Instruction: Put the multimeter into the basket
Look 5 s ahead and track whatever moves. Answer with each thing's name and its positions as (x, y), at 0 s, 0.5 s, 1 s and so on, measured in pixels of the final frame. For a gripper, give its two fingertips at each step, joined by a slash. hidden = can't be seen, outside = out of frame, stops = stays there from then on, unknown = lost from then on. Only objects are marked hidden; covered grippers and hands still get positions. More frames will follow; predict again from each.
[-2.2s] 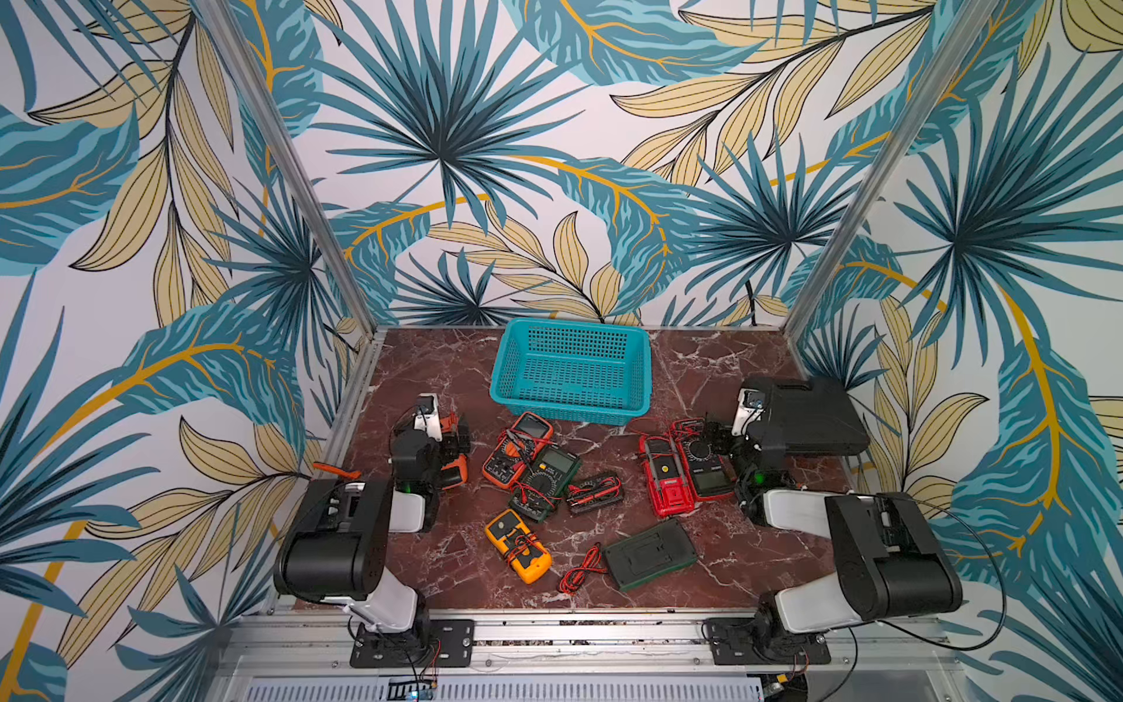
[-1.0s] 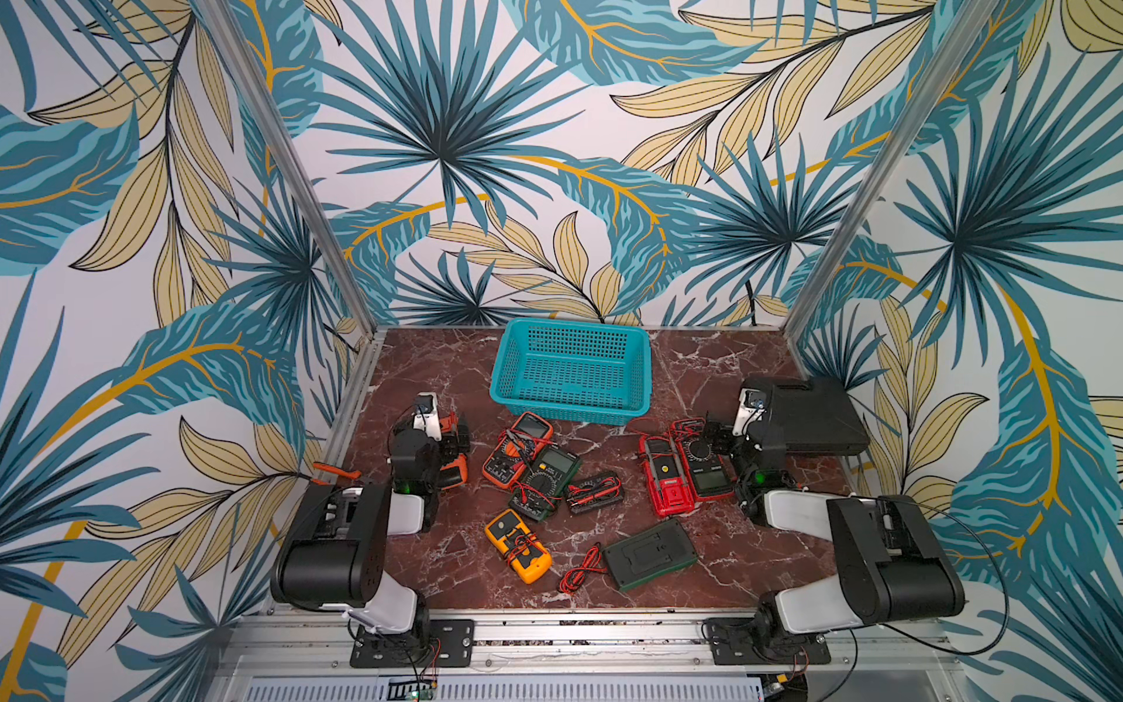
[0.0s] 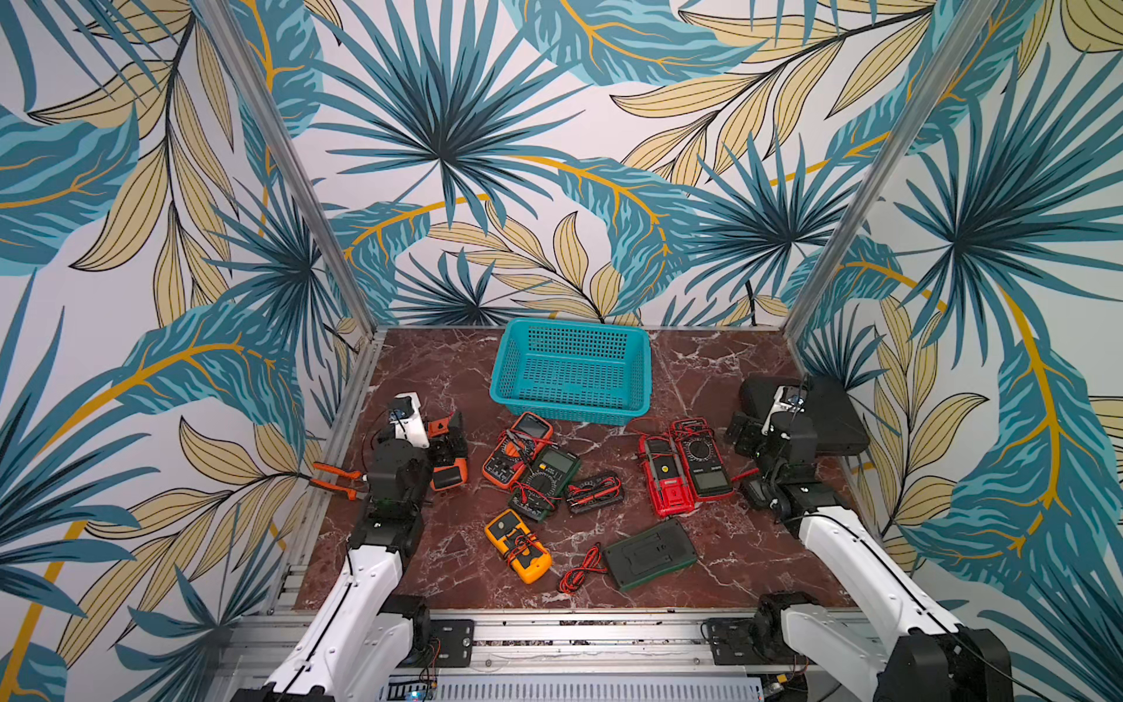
slim red multimeter: (663, 474) (663, 474) (663, 474) (663, 474) (663, 474) (663, 474) (663, 474) (667, 458) (658, 413) (628, 358) (609, 364)
left gripper: (390, 418)/(458, 414) (423, 431)/(487, 432) (463, 439)/(525, 443) (481, 438)/(542, 446) (486, 437)/(546, 446) (475, 437)/(537, 444) (467, 437)/(530, 442) (463, 438)/(527, 442) (459, 439)/(521, 442) (453, 439)/(514, 443) (451, 439)/(512, 444)
right gripper: (733, 418)/(798, 421) (735, 429)/(798, 432) (721, 446)/(778, 445) (684, 454)/(737, 450) (663, 456)/(711, 451) (648, 462)/(697, 456) (644, 469)/(686, 465) (648, 458)/(689, 454) (642, 416)/(682, 412) (613, 360)/(650, 357) (592, 359)/(627, 358)

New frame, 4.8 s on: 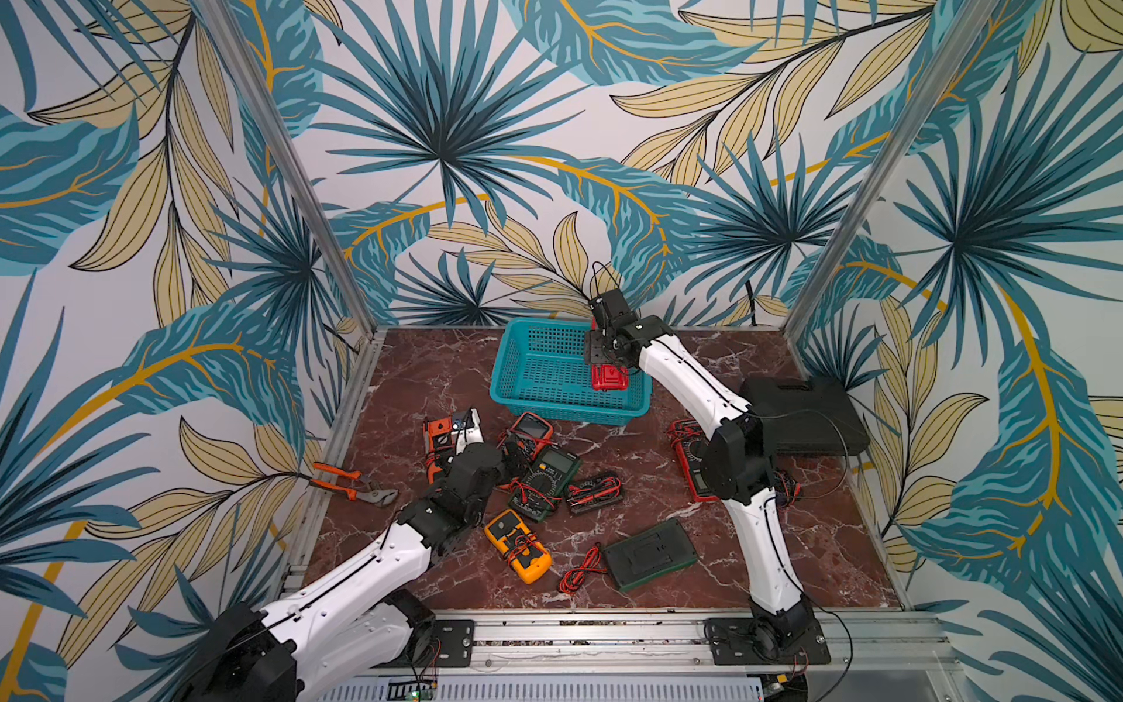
teal plastic basket: (572, 370) (574, 370) (585, 370) (592, 370) stops
slim red multimeter: (605, 358) (614, 371) (626, 378) stops
slim orange multimeter: (446, 451) (446, 451) (446, 451) (446, 451) (446, 451) (446, 451) (446, 451) (446, 451) (444, 437) (498, 386) (577, 347)
left gripper: (451, 439)/(512, 444) (451, 439)/(512, 444) (451, 439)/(512, 444) (449, 440)/(510, 445) (429, 437)/(491, 444) (406, 439)/(464, 442) (418, 449)/(470, 446) (423, 453)/(469, 448) (423, 439)/(467, 432) (476, 390)/(518, 388) (558, 352)/(598, 353)
right gripper: (590, 355)/(625, 353) (596, 364)/(631, 364) (607, 371)/(643, 371) (611, 362)/(651, 362) (621, 362)/(666, 360) (659, 395)/(704, 392) (669, 411)/(716, 409) (669, 411)/(716, 409) (672, 412)/(719, 411) (679, 415)/(729, 413) (687, 416)/(740, 416)

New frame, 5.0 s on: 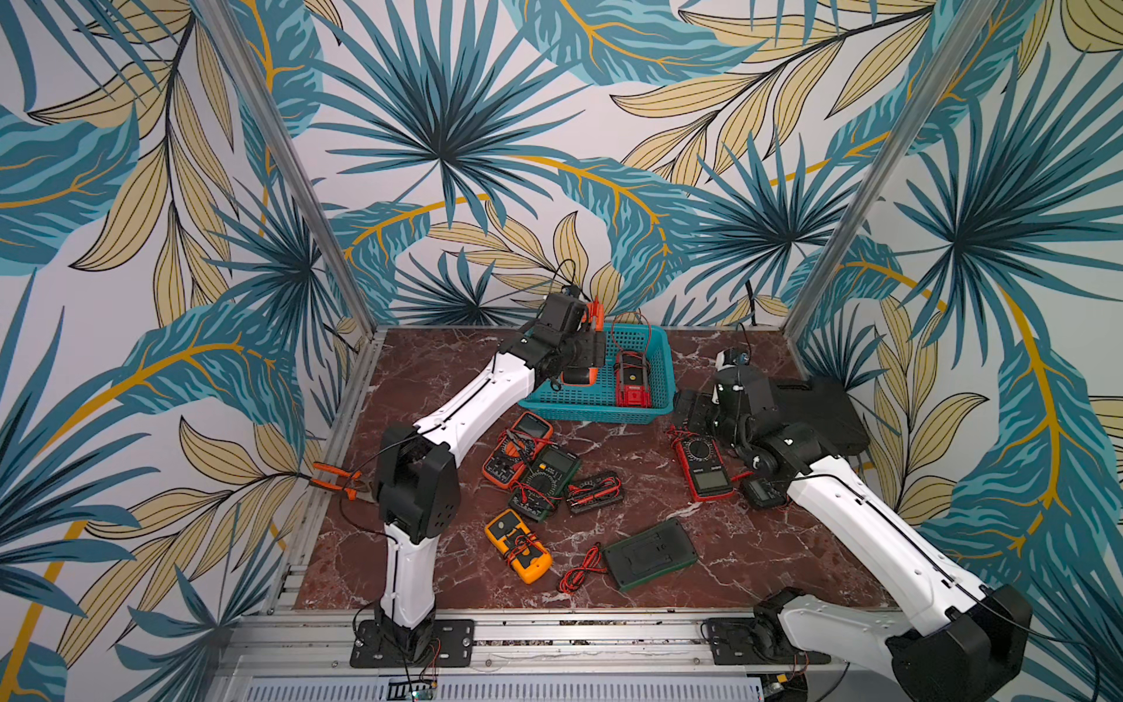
slim orange multimeter: (583, 344) (591, 360) (599, 375) (600, 377) (600, 379) (596, 379) (595, 379) (595, 379) (593, 386) stops
left gripper: (563, 349)/(604, 351) (573, 361)/(609, 363) (583, 372)/(615, 376) (584, 374)/(616, 377) (584, 375)/(617, 379) (578, 373)/(615, 378) (570, 368)/(607, 374) (561, 369)/(598, 374) (560, 369)/(597, 374) (555, 372)/(591, 379) (604, 432)/(632, 464)
right gripper: (688, 416)/(741, 416) (688, 419)/(741, 419) (688, 423)/(742, 423) (683, 423)/(736, 421) (660, 383)/(705, 383) (636, 358)/(677, 359) (623, 353)/(662, 355) (619, 355)/(658, 356) (621, 363)/(658, 365) (630, 344)/(676, 346) (673, 378)/(718, 379)

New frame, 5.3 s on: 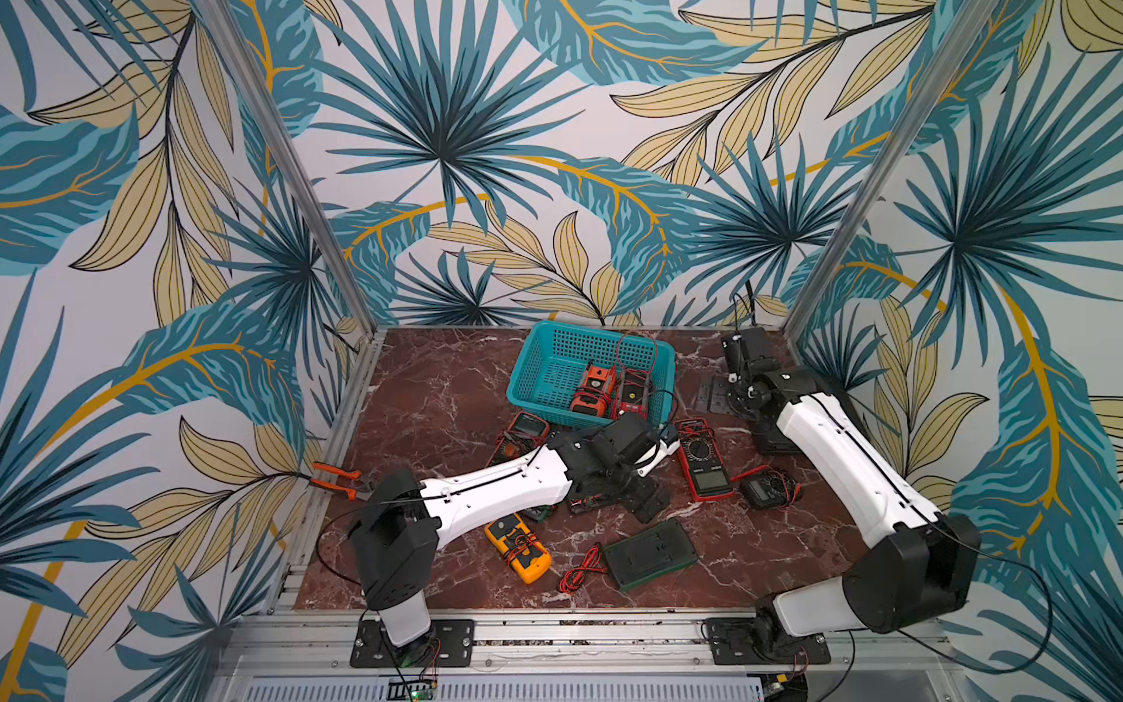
dark green multimeter with plain back: (649, 555) (649, 555) (649, 555) (649, 555) (648, 551) (650, 540) (649, 465) (604, 363) (576, 340) (566, 361) (561, 373)
left gripper: (633, 469)/(656, 514) (632, 510)/(652, 557) (632, 520)/(650, 567) (632, 530)/(648, 578) (636, 531)/(646, 576) (639, 521)/(648, 566) (627, 453)/(648, 497) (580, 372)/(616, 398) (553, 353)/(593, 366) (547, 366)/(584, 375) (545, 373)/(578, 381)
right gripper: (698, 398)/(744, 398) (724, 409)/(775, 411) (722, 410)/(774, 411) (720, 410)/(773, 411) (718, 411)/(771, 411) (719, 409)/(771, 411) (723, 407)/(776, 409) (720, 405)/(769, 409) (711, 407)/(757, 411) stops

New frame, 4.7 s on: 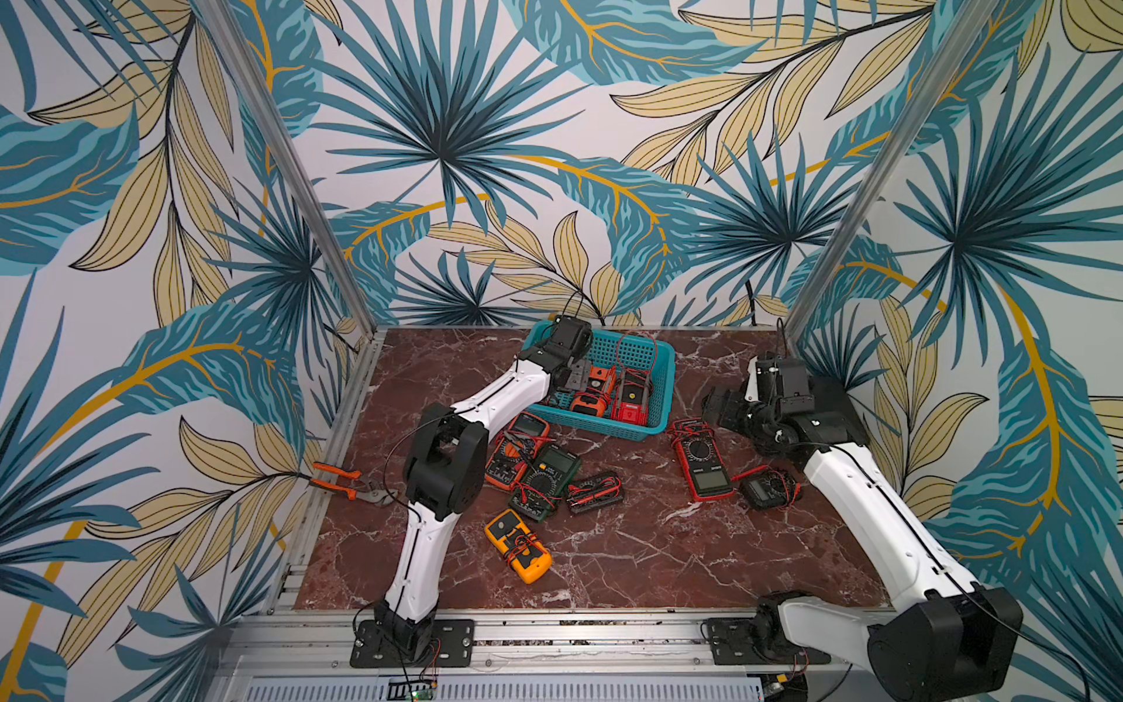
left gripper: (546, 370)/(581, 379) (544, 374)/(577, 383) (542, 374)/(577, 383) (540, 373)/(577, 381) (535, 364)/(576, 372) (519, 373)/(563, 382) (494, 386)/(541, 394) stops
right gripper: (704, 407)/(749, 412) (704, 407)/(749, 412) (704, 407)/(749, 412) (704, 410)/(749, 414) (701, 422)/(747, 425) (690, 443)/(739, 443) (682, 448)/(733, 448) (680, 447)/(729, 447) (678, 445)/(723, 446) (680, 443)/(724, 445) (683, 434)/(729, 437)

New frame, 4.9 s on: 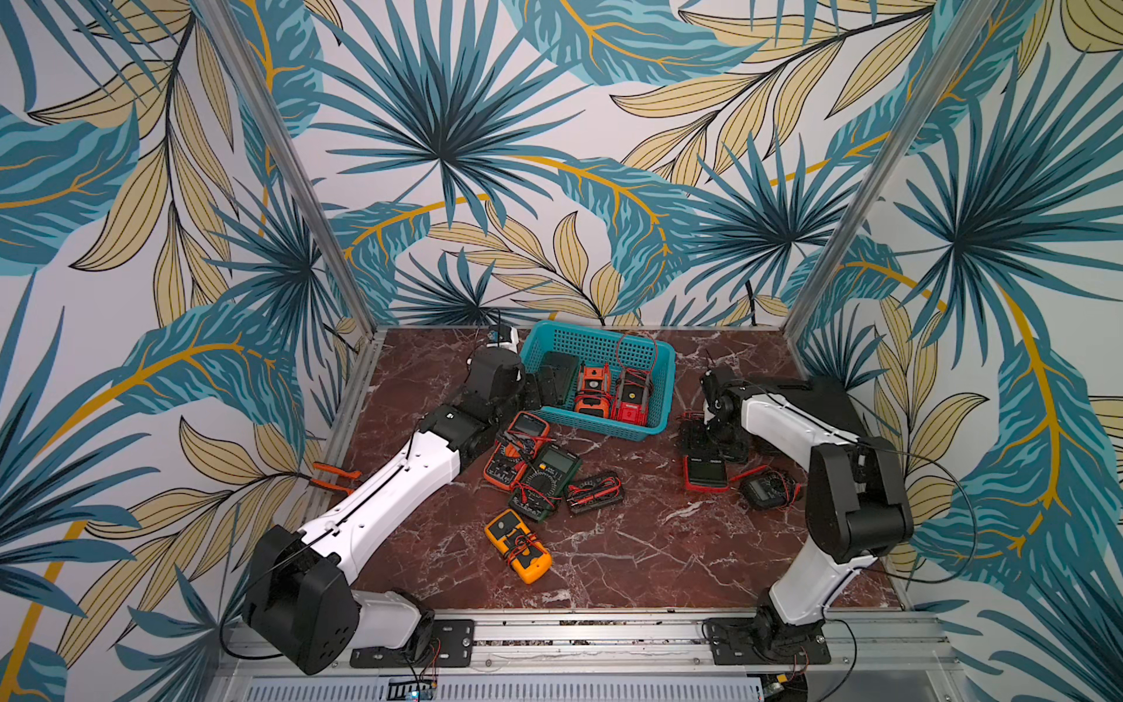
black multimeter with red rim: (705, 456) (710, 418) (664, 380) (641, 376) (638, 386) stops
left gripper: (491, 384)/(539, 391) (491, 384)/(539, 391) (493, 387)/(540, 394) (494, 390)/(542, 398) (495, 391)/(542, 398) (495, 391)/(542, 398) (495, 393)/(542, 400) (494, 407)/(542, 418) (487, 437)/(535, 451) (481, 456)/(528, 472) (493, 433)/(535, 449)
right gripper: (683, 442)/(728, 444) (687, 402)/(733, 407) (643, 368)/(687, 372) (622, 364)/(662, 369) (618, 372)/(659, 378) (616, 374)/(659, 379) (618, 366)/(663, 372) (642, 373)/(687, 376) (663, 397)/(709, 398) (672, 414)/(719, 414) (672, 414)/(719, 414)

